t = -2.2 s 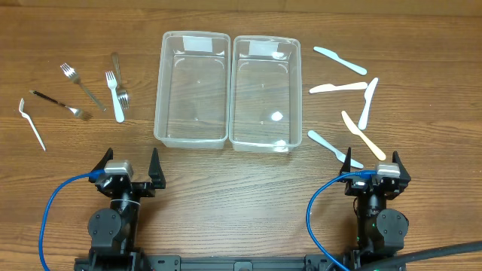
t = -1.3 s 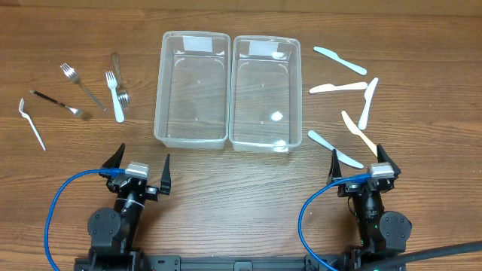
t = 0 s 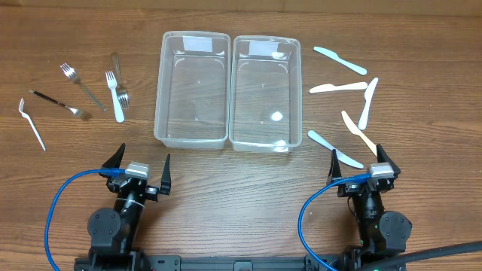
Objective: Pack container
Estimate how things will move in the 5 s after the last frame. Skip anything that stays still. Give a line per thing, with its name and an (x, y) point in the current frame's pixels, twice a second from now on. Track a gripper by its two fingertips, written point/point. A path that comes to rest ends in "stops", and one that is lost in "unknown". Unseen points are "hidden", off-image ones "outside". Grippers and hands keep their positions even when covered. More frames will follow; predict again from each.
left gripper: (123, 144)/(169, 154) (123, 144)/(169, 154) (123, 144)/(169, 154) (120, 145)/(165, 152) (114, 145)/(158, 147) (93, 120)/(142, 122) (100, 112)/(149, 117) (95, 108)/(143, 112) (88, 104)/(136, 107) stops
right gripper: (334, 149)/(379, 145) (334, 149)/(379, 145) (334, 149)/(379, 145) (335, 149)/(378, 145) (341, 149)/(373, 142) (355, 154)/(361, 123) (357, 131)/(361, 102) (346, 136)/(355, 107) (334, 146)/(348, 116) (331, 152)/(347, 122) (327, 156)/(344, 126)

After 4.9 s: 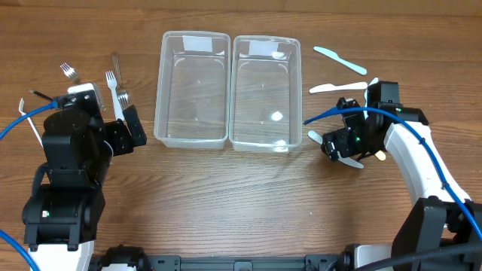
right gripper: (328, 156)/(344, 126) (324, 156)/(342, 128) (322, 158)/(340, 131) (325, 158)/(340, 133) (330, 156)/(340, 138) (334, 154)/(340, 144) (334, 152)/(341, 146) (334, 151)/(341, 145) (329, 150)/(342, 140) (323, 147)/(341, 135) (321, 146)/(339, 134)

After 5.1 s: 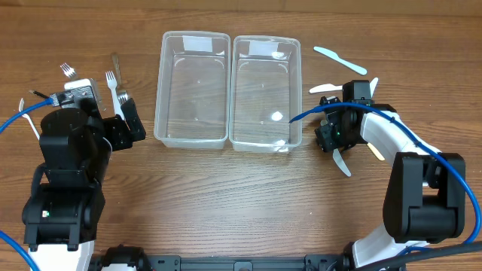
right gripper: (321, 146)/(339, 134) (325, 144)/(336, 137) (326, 141)/(335, 137) (330, 121)/(339, 117) (335, 100)/(346, 95) (330, 114)/(344, 105) (325, 120)/(340, 110) (322, 123)/(337, 114) (321, 124)/(336, 114) (319, 127)/(334, 117) (322, 128)/(334, 120)

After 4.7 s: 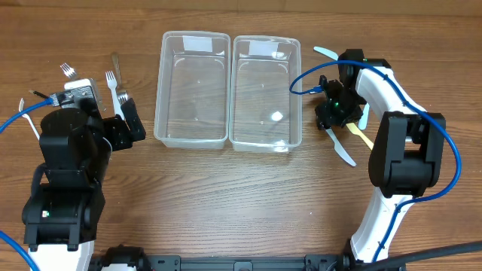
pale grey-blue plastic knife: (336, 141) (336, 141) (336, 140) (337, 140) (337, 139) (341, 113) (301, 97) (279, 106) (274, 116) stops
right gripper: (321, 127)/(333, 119) (322, 129)/(334, 121) (327, 128)/(336, 124) (328, 128)/(336, 125) (328, 125)/(335, 122) (333, 97)/(341, 95) (294, 80)/(302, 79) (273, 89)/(281, 88) (266, 96)/(282, 96) (271, 57)/(288, 57) (377, 48)/(393, 35)

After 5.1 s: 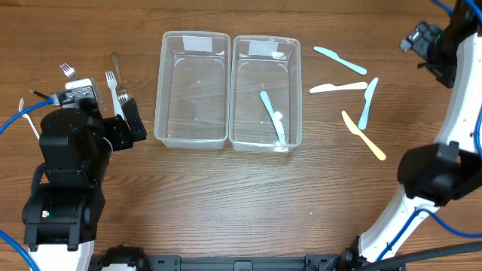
right gripper: (404, 48)/(419, 32) (379, 75)/(393, 64) (372, 79)/(388, 72) (371, 83)/(386, 79) (365, 104)/(381, 106) (361, 100)/(377, 102) (359, 99)/(376, 102) (357, 105)/(375, 109) (361, 113)/(372, 116) stops

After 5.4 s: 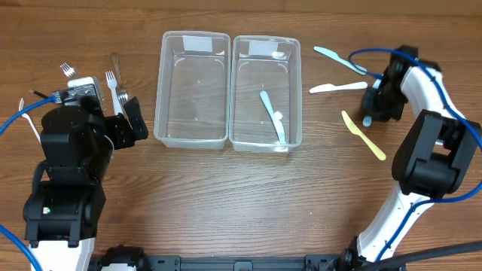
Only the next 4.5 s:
light blue plastic knife: (371, 99) (339, 60) (295, 77) (282, 101) (281, 105) stops
right gripper: (365, 111)/(373, 112) (334, 79)/(342, 80) (293, 95)/(301, 94) (280, 107)/(293, 105) (332, 67)/(348, 69) (400, 39)/(416, 54) (396, 79)/(402, 117) (389, 113)/(380, 160) (379, 128)/(366, 163) (381, 136)/(366, 167)

